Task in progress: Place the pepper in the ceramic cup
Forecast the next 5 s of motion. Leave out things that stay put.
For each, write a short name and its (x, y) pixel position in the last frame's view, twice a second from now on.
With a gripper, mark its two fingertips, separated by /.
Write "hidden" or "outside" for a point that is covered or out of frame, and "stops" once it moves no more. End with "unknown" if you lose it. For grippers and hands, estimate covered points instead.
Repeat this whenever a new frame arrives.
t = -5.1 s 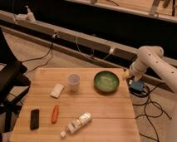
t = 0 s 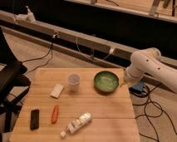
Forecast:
robot's right gripper: (120, 86)/(131, 86) (120, 87)/(131, 86) (121, 87)/(132, 86) (122, 89)/(133, 87) (112, 88)/(130, 85) (97, 93)/(112, 90) (93, 93)/(104, 91) (96, 93)/(105, 90) (88, 95)/(98, 91) (83, 97)/(99, 91) (71, 103)/(87, 97)

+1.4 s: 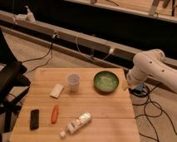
robot's right gripper: (123, 90)/(134, 87) (114, 87)/(131, 84) (99, 92)/(116, 89) (94, 93)/(104, 91) (96, 93)/(106, 90) (88, 95)/(98, 91) (85, 97)/(100, 91) (73, 101)/(90, 96) (69, 104)/(79, 100) (69, 105)/(79, 101) (63, 104)/(73, 100)

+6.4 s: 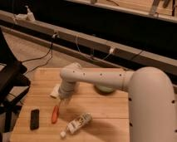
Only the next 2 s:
robot's right gripper: (59, 107)/(69, 103) (52, 109)/(63, 105) (54, 109)/(67, 104) (50, 110)/(68, 103) (49, 112)/(66, 105)

